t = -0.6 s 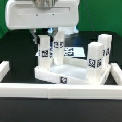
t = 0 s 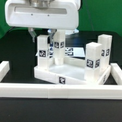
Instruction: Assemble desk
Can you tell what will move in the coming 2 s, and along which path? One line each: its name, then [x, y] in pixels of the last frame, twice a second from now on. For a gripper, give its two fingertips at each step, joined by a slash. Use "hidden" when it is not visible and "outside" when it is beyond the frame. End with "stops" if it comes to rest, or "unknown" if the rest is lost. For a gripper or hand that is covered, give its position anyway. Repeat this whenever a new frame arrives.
gripper: [38, 42]/[48, 42] [38, 41]/[47, 43] [39, 40]/[45, 43] [39, 40]/[44, 43] [39, 28]/[49, 33]

